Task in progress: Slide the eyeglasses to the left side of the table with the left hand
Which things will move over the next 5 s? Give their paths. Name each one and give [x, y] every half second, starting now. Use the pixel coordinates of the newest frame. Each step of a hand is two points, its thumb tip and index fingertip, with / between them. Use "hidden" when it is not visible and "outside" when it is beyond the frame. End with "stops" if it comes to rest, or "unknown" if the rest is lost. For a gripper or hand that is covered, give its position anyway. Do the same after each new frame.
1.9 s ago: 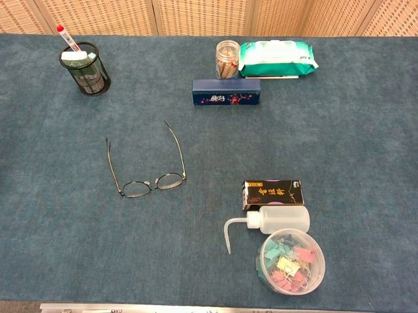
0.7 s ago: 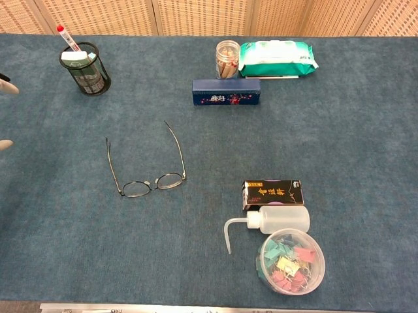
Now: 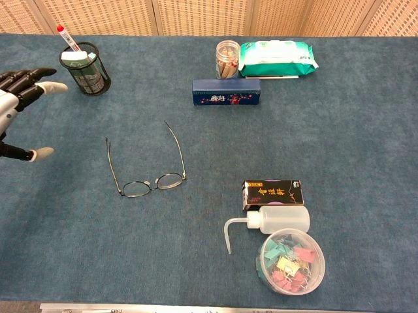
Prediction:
thin-framed eyeglasses: [148, 171] [148, 171] [148, 171] [148, 171] [148, 171] [149, 171] [149, 171] [150, 171] [154, 173] [157, 181] [160, 191]
white and black robot hand: [54, 150]/[67, 89] [80, 161]/[104, 100] [99, 170]/[127, 110] [116, 173]/[146, 117] [122, 177]/[154, 124] [126, 187]/[161, 135] [130, 181]/[164, 129] [137, 183]/[172, 133] [142, 190]/[178, 143] [140, 209]/[180, 158] [131, 214]/[172, 164]

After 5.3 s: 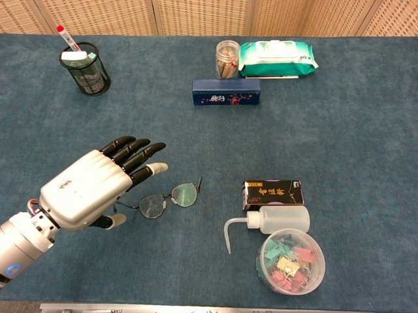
thin-framed eyeglasses: [162, 198] [162, 197] [161, 196] [161, 196] [161, 196] [161, 196] [161, 196] [161, 196] [161, 195] [153, 193] [136, 187]
white and black robot hand: [126, 217]/[167, 167] [114, 202]/[152, 148] [99, 191]/[134, 134] [89, 200]/[125, 146] [102, 215]/[139, 158] [125, 209]/[152, 147] [133, 202]/[155, 138] [138, 199]/[159, 136] [132, 192]/[152, 132] [118, 180]/[135, 122] [99, 165]/[112, 108]

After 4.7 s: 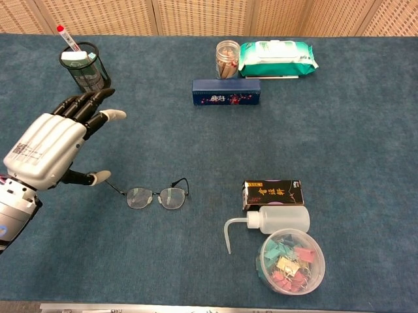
thin-framed eyeglasses: [147, 192] [125, 184] [100, 176] [89, 174] [88, 174] [88, 174] [88, 174] [88, 174] [89, 174] [93, 176] [95, 178]
white and black robot hand: [110, 173]/[126, 115] [88, 160]/[98, 102] [62, 151]/[64, 93] [52, 151]/[53, 93] [55, 154]/[56, 96] [42, 147]/[36, 85] [32, 136]/[22, 76] [33, 135]/[23, 76] [41, 144]/[34, 87] [59, 151]/[56, 95] [78, 160]/[78, 106]

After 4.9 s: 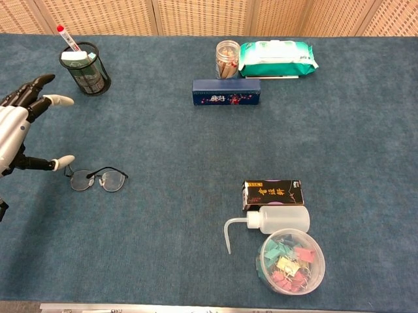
thin-framed eyeglasses: [96, 177] [91, 180] [87, 183] [84, 185] [83, 185] stops
white and black robot hand: [74, 157]/[73, 102] [88, 166]/[91, 115] [93, 171]/[100, 122] [97, 175]/[105, 127] [88, 169]/[93, 119] [56, 148]/[52, 88] [66, 166]/[69, 100] [93, 175]/[101, 110] [98, 172]/[107, 111] [91, 165]/[97, 109] [90, 166]/[97, 114]

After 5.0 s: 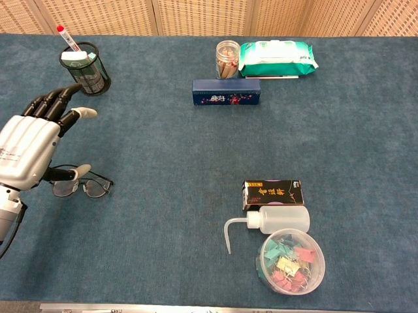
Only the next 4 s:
white and black robot hand: [90, 166]/[97, 114] [87, 171]/[95, 120] [85, 175]/[94, 127] [86, 178]/[96, 133] [72, 166]/[78, 115] outside outside outside outside
human hand on the left: outside outside outside outside [7, 65]/[14, 72] [9, 53]/[20, 63] outside outside outside
human hand on the right: outside outside outside outside [7, 7]/[18, 22] [39, 4]/[41, 13] outside outside outside

